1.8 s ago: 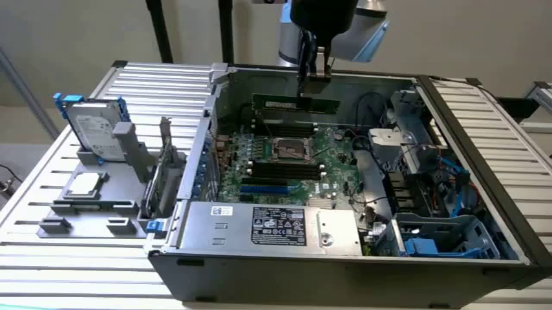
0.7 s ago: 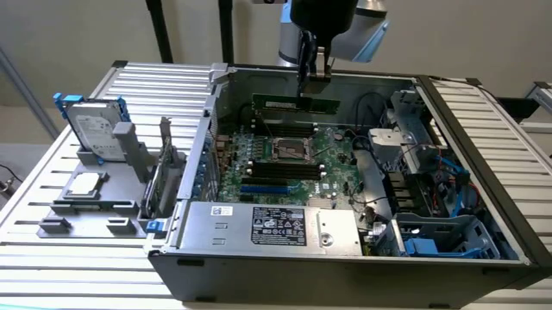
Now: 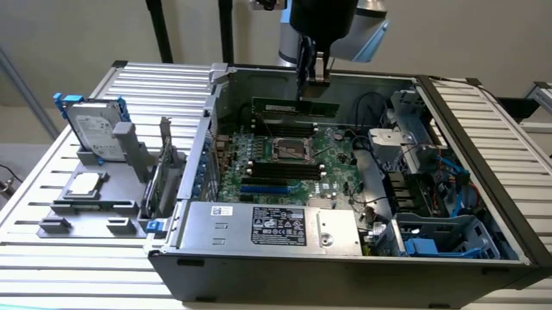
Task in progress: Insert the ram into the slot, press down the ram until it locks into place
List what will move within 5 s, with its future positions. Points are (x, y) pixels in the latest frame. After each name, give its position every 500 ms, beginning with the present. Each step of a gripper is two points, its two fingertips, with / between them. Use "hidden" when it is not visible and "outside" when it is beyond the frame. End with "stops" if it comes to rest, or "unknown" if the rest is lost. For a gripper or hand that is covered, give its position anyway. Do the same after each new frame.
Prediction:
green RAM stick: (295, 108) (294, 112) (293, 116) (293, 119) (292, 123) (292, 127) (291, 130) (291, 133) (290, 137) (289, 141) (288, 145)
gripper: (304, 101)/(304, 103) (303, 106)/(303, 107) (302, 110)/(302, 111) (301, 114)/(301, 115) (299, 117)/(300, 118) (298, 120)/(299, 121) (298, 124)/(298, 125) (297, 128)/(297, 129) (296, 131)/(296, 133) (295, 135)/(295, 136) (294, 139)/(294, 140)

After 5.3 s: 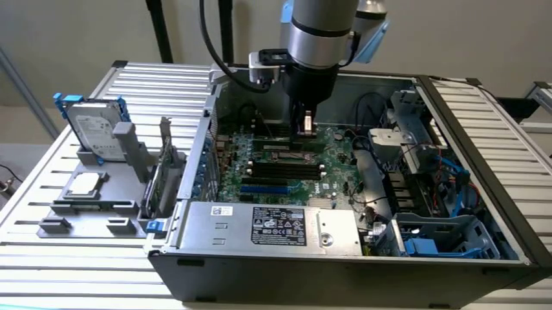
green RAM stick: (288, 147) (288, 150) (287, 154) (287, 157) (286, 160) (286, 161) stops
gripper: (293, 141)/(294, 142) (293, 144)/(293, 145) (292, 148)/(292, 149) (291, 151)/(291, 152) (291, 154)/(291, 155) (291, 155)/(291, 156) (291, 155)/(291, 156) stops

